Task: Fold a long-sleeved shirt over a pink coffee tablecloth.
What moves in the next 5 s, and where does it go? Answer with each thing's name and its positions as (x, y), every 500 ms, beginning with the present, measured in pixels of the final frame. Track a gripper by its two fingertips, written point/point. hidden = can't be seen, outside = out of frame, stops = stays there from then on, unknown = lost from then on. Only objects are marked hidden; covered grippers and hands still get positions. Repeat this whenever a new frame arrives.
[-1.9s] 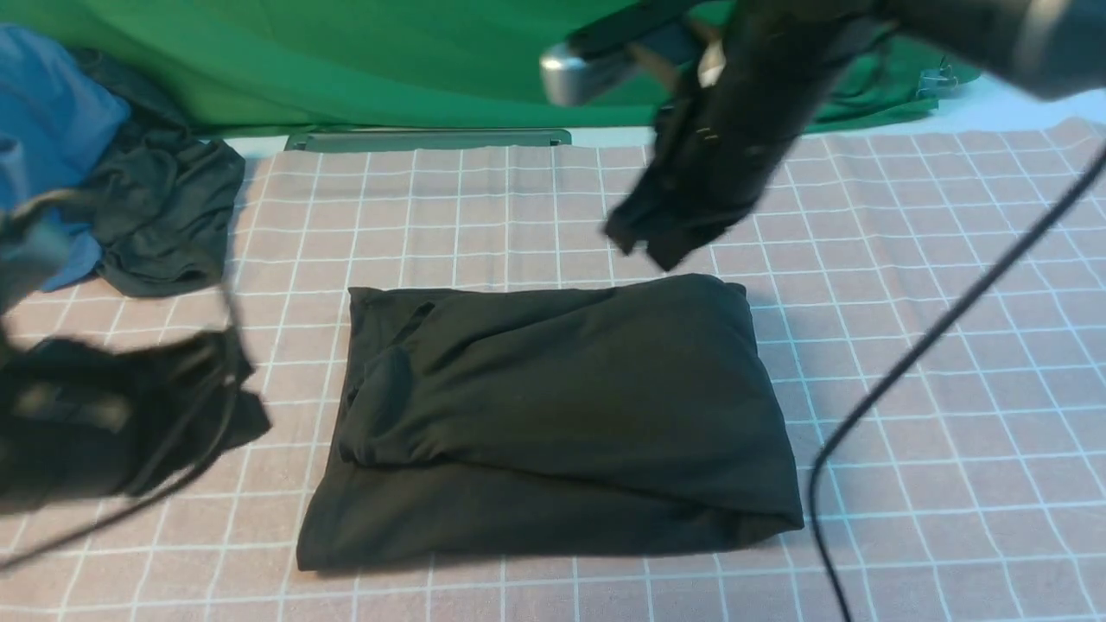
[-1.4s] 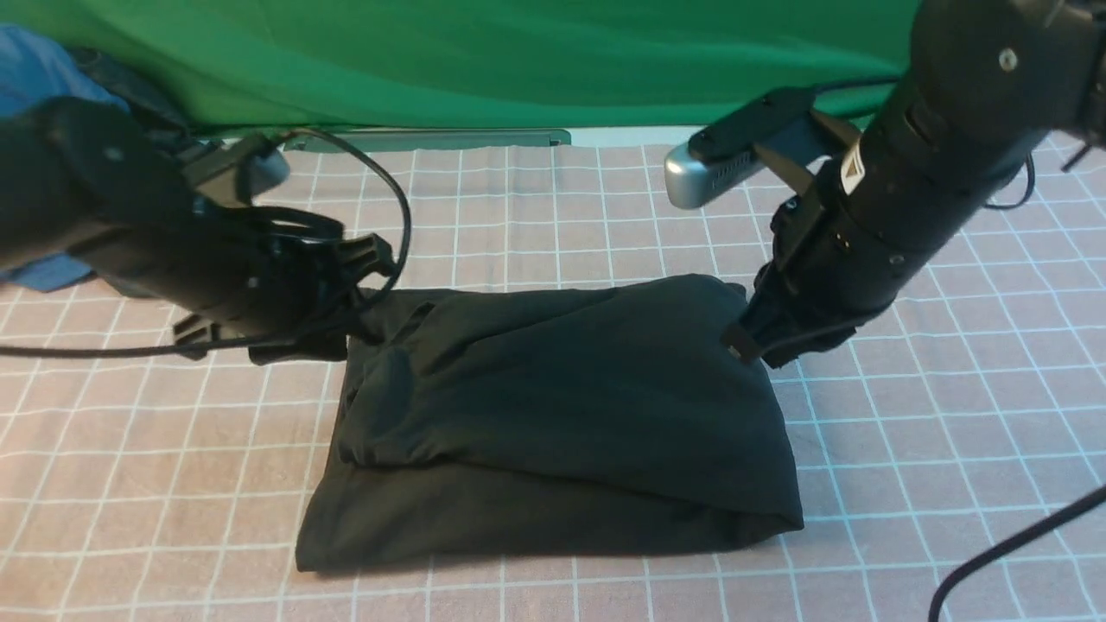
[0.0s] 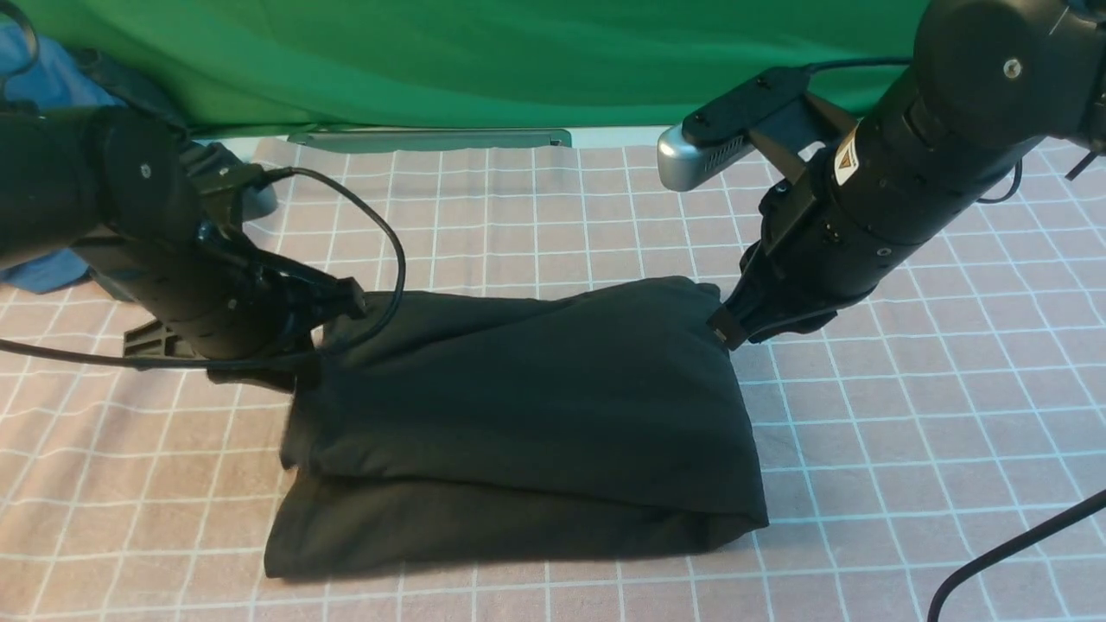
robot's left gripper: (294, 375)/(311, 371) (346, 344)/(372, 336) (432, 399)/(434, 398) (471, 359)/(472, 359) (486, 483)/(488, 483) (439, 429)/(441, 429) (440, 510)/(441, 510) (381, 519)/(382, 519) (334, 508)/(336, 507) (354, 282)/(356, 281) (368, 313)/(416, 303)
robot's right gripper: (743, 324)/(747, 321) (699, 369)/(703, 367) (728, 526)/(732, 524) (733, 429)/(737, 427) (734, 403)/(738, 401) (689, 401)/(693, 400) (614, 433)/(618, 432) (601, 449)/(605, 447) (622, 500)/(626, 498) (620, 476)/(624, 474) (620, 478)/(624, 475)

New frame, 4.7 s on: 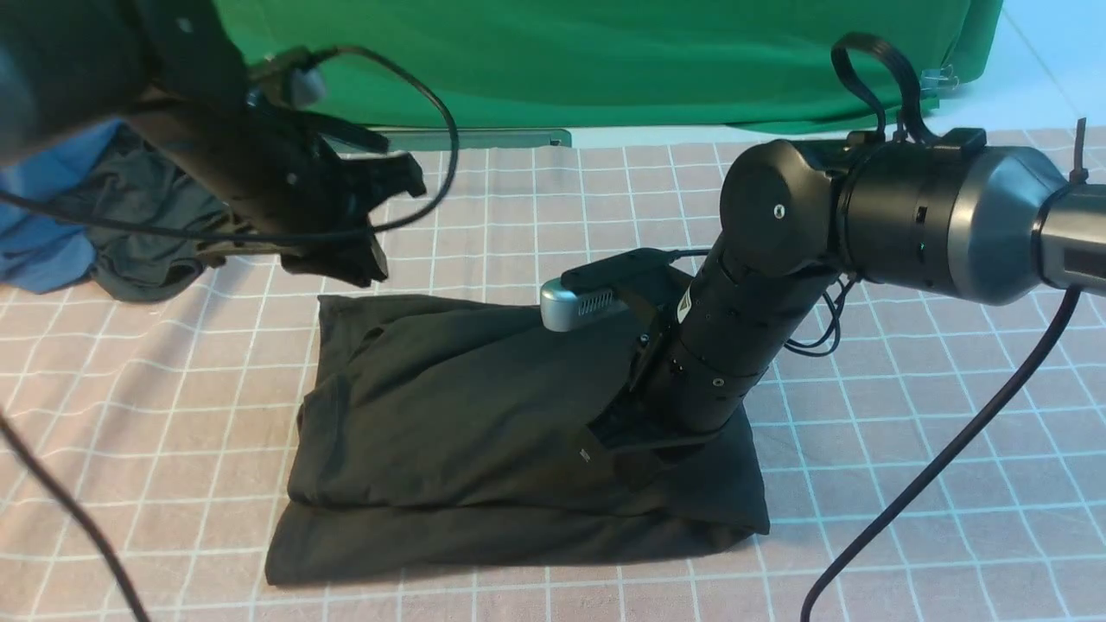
robot's left gripper: (370, 273)/(379, 270) (368, 327)/(425, 318) (406, 328)/(421, 327) (381, 297)/(382, 297) (362, 288)/(364, 288) (361, 285)/(373, 283) (417, 476)/(419, 476) (415, 462)/(417, 462) (515, 551)/(516, 551) (481, 490)/(483, 490) (431, 542)/(433, 542)
robot's right gripper: (620, 478)/(624, 475) (619, 475)/(623, 473) (616, 471)/(620, 469) (616, 471)/(620, 469) (616, 471)/(621, 469) (626, 432)/(632, 429) (681, 478)/(686, 474) (709, 444)/(713, 441) (736, 383)/(740, 380) (738, 383)/(743, 380) (751, 356)/(755, 354)

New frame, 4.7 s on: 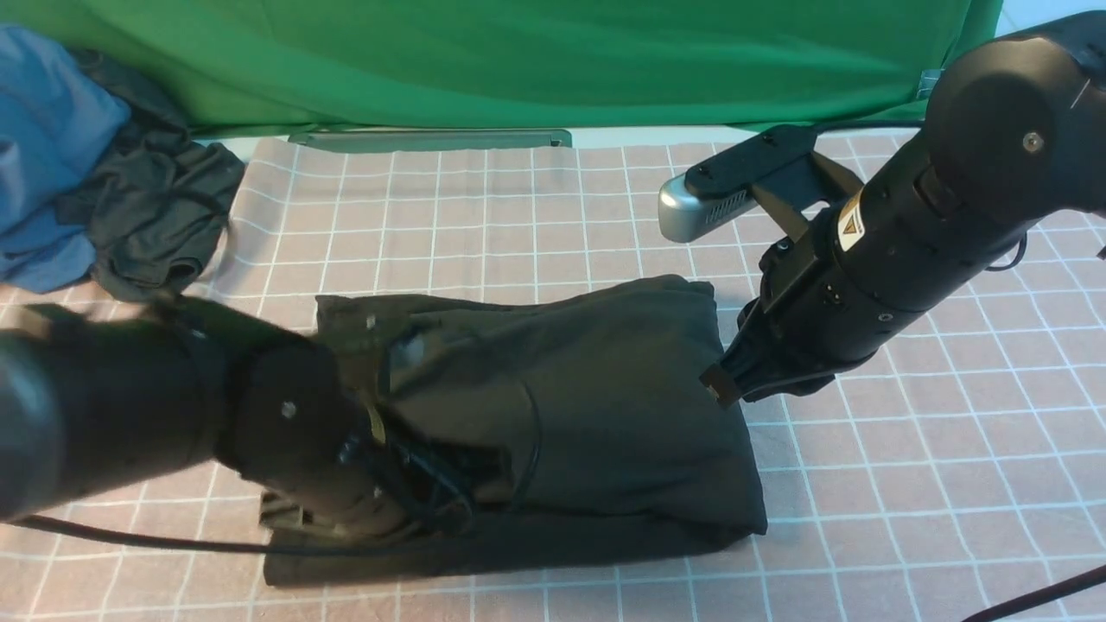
robot's left gripper: (444, 521)/(446, 521) (419, 469)/(421, 469) (110, 360)/(112, 360) (163, 503)/(165, 503) (164, 462)/(166, 462) (164, 461)/(165, 461) (142, 431)/(144, 432) (60, 519)/(62, 519) (67, 532)/(69, 532) stops
robot's right gripper: (738, 383)/(742, 380) (788, 298)/(793, 295) outside outside outside outside outside outside outside outside outside

